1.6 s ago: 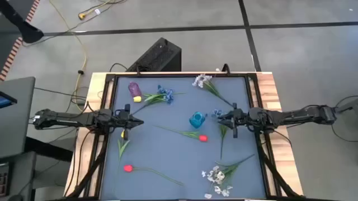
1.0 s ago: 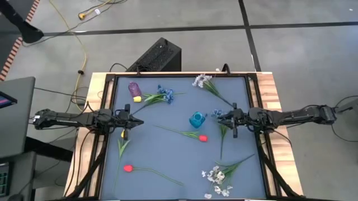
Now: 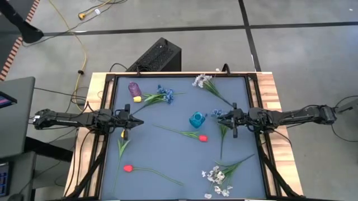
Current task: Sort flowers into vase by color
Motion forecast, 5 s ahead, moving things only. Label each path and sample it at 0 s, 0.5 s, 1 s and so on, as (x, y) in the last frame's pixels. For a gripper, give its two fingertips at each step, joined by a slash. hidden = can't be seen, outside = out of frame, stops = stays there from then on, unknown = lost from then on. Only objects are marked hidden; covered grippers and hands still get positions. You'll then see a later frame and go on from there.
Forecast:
robot's left gripper: (144, 123)/(144, 123) (144, 123)/(144, 123) (144, 123)/(144, 123) (144, 122)/(144, 122) (144, 121)/(144, 121) (143, 112)/(143, 112) (146, 108)/(146, 108) (145, 102)/(146, 107) (147, 101)/(149, 109) stops
robot's right gripper: (218, 122)/(218, 118) (218, 122)/(218, 118) (218, 122)/(218, 119) (218, 122)/(218, 119) (217, 121)/(218, 117) (218, 109)/(219, 105) (215, 110)/(216, 107) (221, 118)/(223, 116) (225, 128)/(229, 128) (222, 129)/(227, 128) (220, 133)/(229, 132)

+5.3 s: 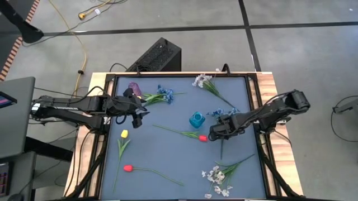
blue flower bunch: (223, 126) (222, 125) (223, 108) (222, 89) (219, 78) (208, 81) (213, 91) (208, 100) (207, 103) (206, 104) (205, 105)
robot's left gripper: (146, 102)/(149, 112) (146, 102)/(149, 111) (146, 102)/(149, 111) (145, 104)/(149, 113) (143, 106)/(147, 114) (145, 106)/(149, 113) (146, 107)/(149, 114) (146, 107)/(150, 114) (148, 110)/(151, 117) (146, 107)/(150, 115) (146, 107)/(150, 114)
robot's right gripper: (219, 135)/(227, 134) (224, 134)/(225, 134) (222, 124)/(222, 124) (221, 100)/(222, 100) (215, 86)/(215, 85) (200, 90)/(200, 90) (206, 97)/(206, 96) (202, 103)/(202, 102) (200, 106)/(200, 105) stops

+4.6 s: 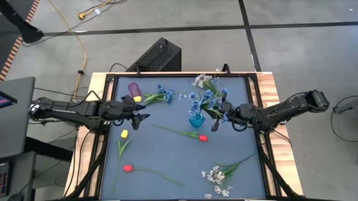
blue flower bunch: (158, 98) (158, 98) (158, 98) (158, 98) (158, 98) (158, 98) (158, 98) (158, 98) (159, 99) (161, 102) (169, 108)
robot's left gripper: (146, 107)/(150, 114) (146, 107)/(150, 114) (146, 108)/(150, 115) (146, 108)/(150, 115) (146, 109)/(150, 116) (146, 106)/(151, 113) (146, 104)/(152, 111) (146, 103)/(152, 109) (147, 102)/(153, 107) (151, 111)/(152, 112) (156, 111)/(156, 111)
robot's right gripper: (200, 106)/(201, 105) (199, 108)/(199, 107) (196, 113)/(197, 112) (199, 115)/(201, 111) (205, 124)/(207, 117) (217, 132)/(219, 126) (217, 132)/(220, 127) (217, 132)/(220, 127) (216, 133)/(219, 128) (213, 133)/(216, 128) (212, 130)/(213, 125)

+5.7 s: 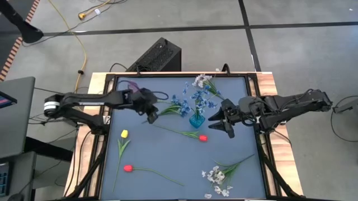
blue flower bunch: (172, 110) (172, 110) (172, 109) (170, 97) (169, 90) (168, 92) (167, 94) (168, 94) (174, 91) (200, 94) (224, 106)
robot's left gripper: (158, 110)/(158, 111) (162, 112)/(165, 118) (162, 116)/(163, 117) (162, 105)/(162, 105) (160, 87)/(160, 87) (160, 97)/(160, 97) (161, 105)/(161, 105) (165, 106)/(165, 106) (165, 104)/(165, 105) (158, 96)/(158, 103) (152, 91)/(153, 97)
robot's right gripper: (208, 127)/(208, 120) (208, 127)/(208, 120) (208, 127)/(208, 120) (207, 128)/(206, 122) (197, 131)/(195, 123) (174, 113)/(174, 104) (164, 110)/(164, 101) (162, 107)/(162, 99) (162, 101)/(162, 100) (188, 98)/(188, 97) (213, 117)/(213, 116)

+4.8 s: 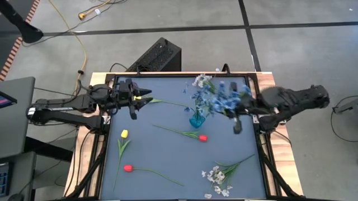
blue flower bunch: (225, 102) (223, 112) (214, 114) (208, 113) (204, 112) (200, 111) (199, 112) (203, 109) (202, 112) stops
robot's left gripper: (151, 92)/(153, 98) (152, 92)/(153, 98) (153, 99)/(154, 104) (153, 99)/(154, 104) (153, 99)/(154, 104) (153, 100)/(154, 105) (153, 100)/(154, 105) (153, 100)/(154, 105) (153, 101)/(154, 105) (154, 104)/(154, 108) (154, 115)/(154, 120)
robot's right gripper: (210, 109)/(210, 108) (211, 116)/(211, 116) (204, 112)/(204, 112) (202, 112)/(203, 111) (203, 109)/(203, 109) (196, 112)/(196, 112) (196, 113)/(198, 112) (198, 113)/(199, 111) (198, 118)/(201, 112) (204, 126)/(207, 118) (210, 139)/(214, 131)

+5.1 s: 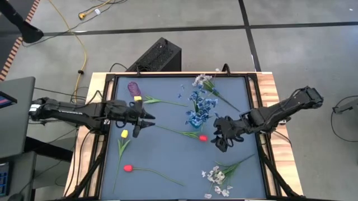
yellow tulip: (120, 154) (120, 154) (120, 154) (120, 154) (120, 154) (120, 154) (123, 152) (128, 150) (132, 147) (134, 131) (134, 112)
robot's left gripper: (155, 119)/(155, 124) (155, 134)/(153, 140) (150, 147)/(149, 153) (142, 160)/(140, 167) (128, 155)/(131, 160) (117, 154)/(122, 158) (118, 157)/(124, 161) (120, 159)/(123, 161) (129, 156)/(129, 156) (139, 138)/(139, 138) (138, 121)/(138, 121)
robot's right gripper: (211, 142)/(214, 135) (210, 164)/(212, 156) (216, 179)/(216, 169) (208, 181)/(208, 170) (203, 178)/(204, 167) (201, 176)/(202, 165) (202, 175)/(202, 164) (202, 175)/(203, 164) (202, 175)/(203, 164) (202, 175)/(202, 164) (197, 172)/(198, 161)

